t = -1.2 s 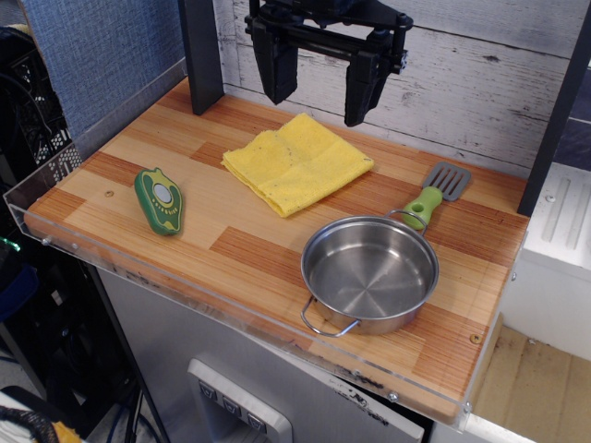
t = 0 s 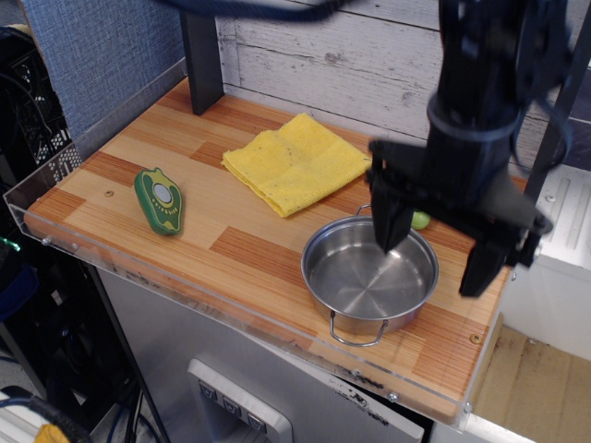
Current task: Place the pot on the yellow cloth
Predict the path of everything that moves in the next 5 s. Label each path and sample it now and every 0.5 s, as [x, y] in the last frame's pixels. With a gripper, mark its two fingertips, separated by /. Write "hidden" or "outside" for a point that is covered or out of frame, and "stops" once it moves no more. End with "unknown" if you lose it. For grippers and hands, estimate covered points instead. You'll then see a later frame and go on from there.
steel pot: [369, 274] [369, 274] [369, 274] [369, 274] [362, 251] [324, 185] [270, 113] [273, 126] [279, 148] [286, 152] [293, 156]
yellow cloth: [297, 164] [297, 164] [297, 164] [297, 164] [297, 164] [297, 164] [297, 164] [297, 164] [297, 164] [305, 167] [312, 169]
black robot gripper: [387, 248]/[470, 294] [402, 299]/[469, 342] [393, 307]/[443, 335] [409, 311]/[432, 329] [409, 288]/[424, 301] [371, 215]/[388, 226] [314, 132]/[331, 140] [314, 145]/[329, 153] [316, 167]/[330, 174] [307, 156]/[337, 167] [297, 145]/[345, 160]

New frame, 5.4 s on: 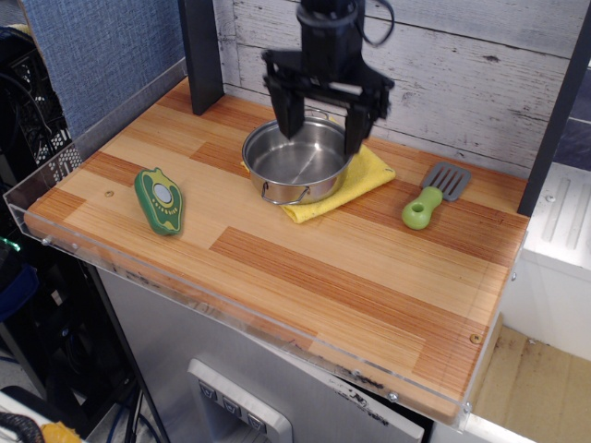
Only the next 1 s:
black robot gripper: [290, 136]/[351, 154] [274, 113]/[343, 132] [273, 114]/[343, 133]

